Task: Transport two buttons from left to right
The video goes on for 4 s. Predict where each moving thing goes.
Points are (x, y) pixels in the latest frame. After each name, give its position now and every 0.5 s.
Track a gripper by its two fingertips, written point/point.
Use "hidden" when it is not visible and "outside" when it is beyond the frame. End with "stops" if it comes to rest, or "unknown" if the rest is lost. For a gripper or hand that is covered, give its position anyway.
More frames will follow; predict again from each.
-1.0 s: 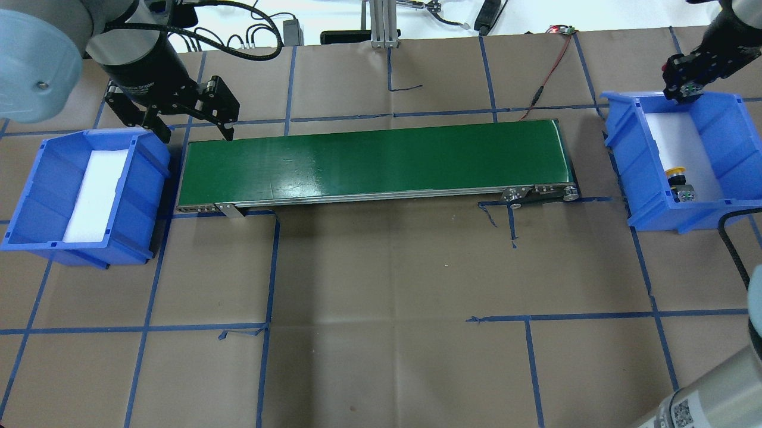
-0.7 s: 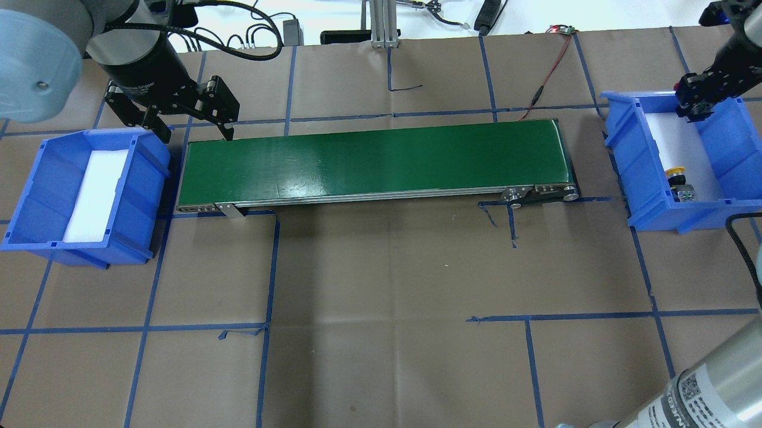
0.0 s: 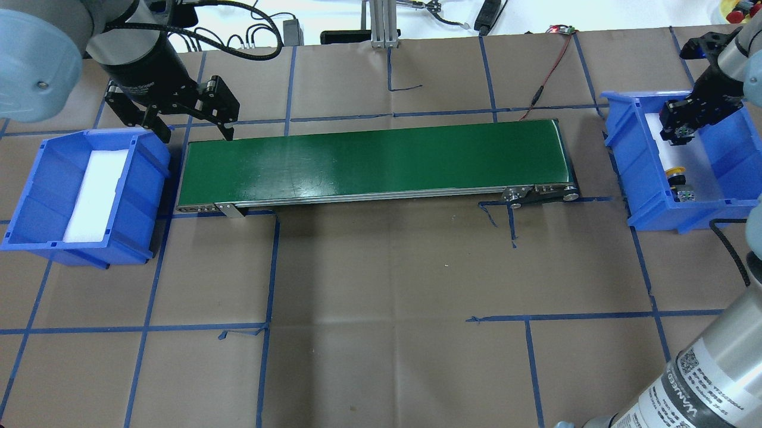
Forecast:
robot's right gripper: (668, 134)/(686, 132) (662, 139)/(680, 138) (658, 128)/(699, 125) (681, 94)/(729, 87) (658, 65)/(716, 61) (560, 100)/(625, 105) (514, 132)/(578, 135) (513, 142)/(578, 145) (515, 140)/(580, 144)

